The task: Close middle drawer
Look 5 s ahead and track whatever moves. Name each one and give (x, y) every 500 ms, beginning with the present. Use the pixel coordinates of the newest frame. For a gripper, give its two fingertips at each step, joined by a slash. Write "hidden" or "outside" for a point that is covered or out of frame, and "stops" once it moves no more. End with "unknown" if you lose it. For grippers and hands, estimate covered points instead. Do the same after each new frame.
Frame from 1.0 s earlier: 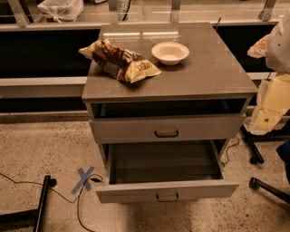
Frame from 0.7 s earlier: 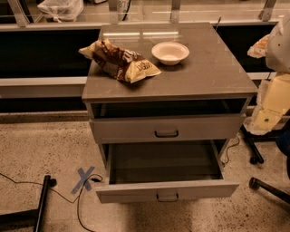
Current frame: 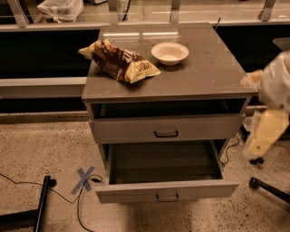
robot gripper: (242, 83)/(248, 157) (238, 119)/(243, 182) (237, 124)/(239, 185) (236, 130)/(235, 191) (234, 144)/(233, 203) (228, 158)/(229, 214) (212, 174)/(223, 222) (196, 189)/(217, 229) (191, 205)/(203, 230) (193, 214)/(195, 221) (191, 212)/(193, 216)

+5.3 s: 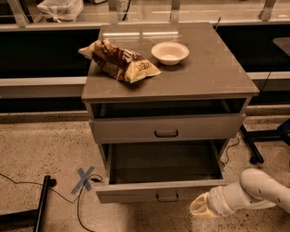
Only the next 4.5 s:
grey drawer with black handle: (166, 172) (166, 172) (166, 172) (166, 170) (165, 167) (165, 164) (164, 160) (163, 156) (163, 154) (162, 152)
robot gripper: (190, 210)/(192, 213) (189, 209)/(191, 212) (186, 207)/(187, 209) (187, 201)/(189, 203) (189, 193)/(190, 196) (188, 189)/(190, 191) (185, 182)/(186, 184) (183, 174)/(184, 176) (182, 173)/(184, 176) (183, 176)/(184, 179)

